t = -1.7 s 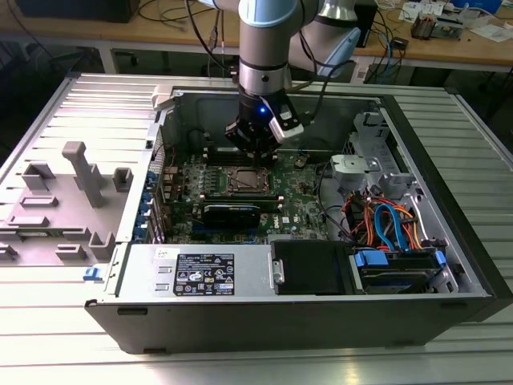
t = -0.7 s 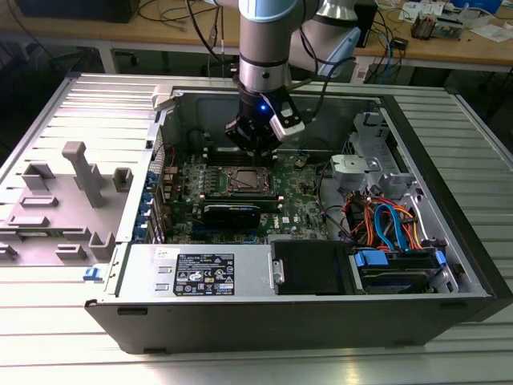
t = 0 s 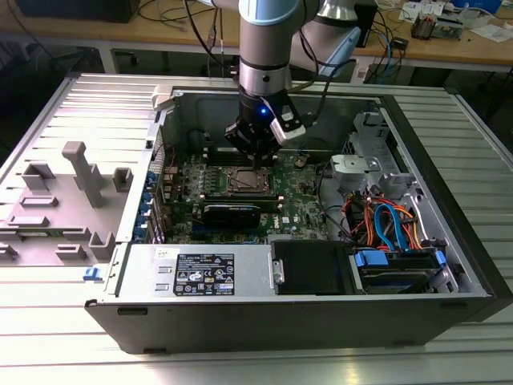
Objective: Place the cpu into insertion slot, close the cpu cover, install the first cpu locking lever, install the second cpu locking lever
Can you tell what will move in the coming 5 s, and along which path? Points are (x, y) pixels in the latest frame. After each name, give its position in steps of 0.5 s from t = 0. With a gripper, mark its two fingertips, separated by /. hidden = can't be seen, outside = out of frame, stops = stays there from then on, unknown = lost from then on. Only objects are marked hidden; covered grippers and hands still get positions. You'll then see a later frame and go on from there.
gripper: (257, 167)/(257, 167) (258, 172)/(257, 172) (258, 171)/(257, 171) (258, 171)/(258, 171) (258, 174)/(258, 174) (258, 176)/(258, 176) (259, 172)/(259, 172) (259, 174)/(259, 174) (259, 179)/(259, 179) (256, 182)/(256, 182) (255, 182)/(255, 182)

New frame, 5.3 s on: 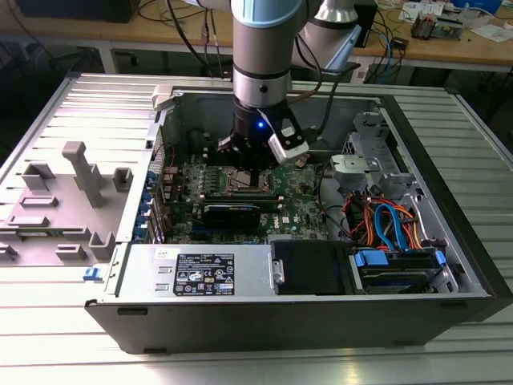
gripper: (255, 182)/(254, 182) (254, 182)/(254, 182) (254, 183)/(254, 183) (253, 181)/(253, 181) (249, 183)/(248, 183) (242, 184)/(242, 184) (236, 184)/(235, 184) (233, 187)/(233, 187) (229, 187)/(229, 187) stops

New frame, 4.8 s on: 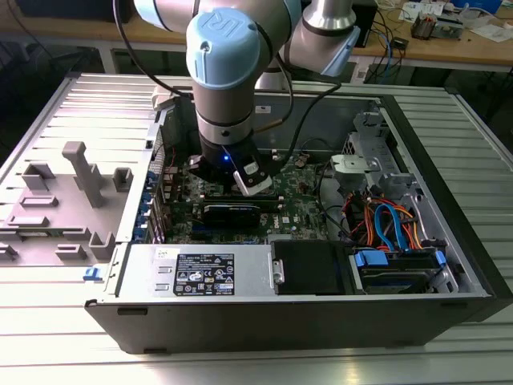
gripper: (229, 189)/(228, 189) (229, 188)/(228, 188) (228, 188)/(227, 188) (227, 189)/(226, 189) (227, 189)/(227, 189) (227, 181)/(226, 181) (227, 173)/(226, 173) (227, 170)/(226, 170) (234, 169)/(234, 169) (237, 176)/(237, 176) (239, 183)/(239, 183)

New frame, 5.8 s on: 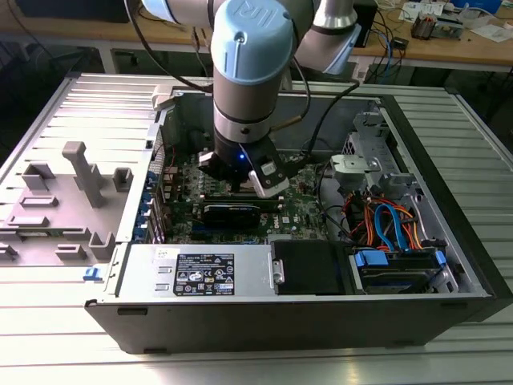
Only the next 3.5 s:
gripper: (236, 187)/(236, 187) (233, 190)/(233, 190) (230, 191)/(230, 191) (225, 191)/(225, 191) stops

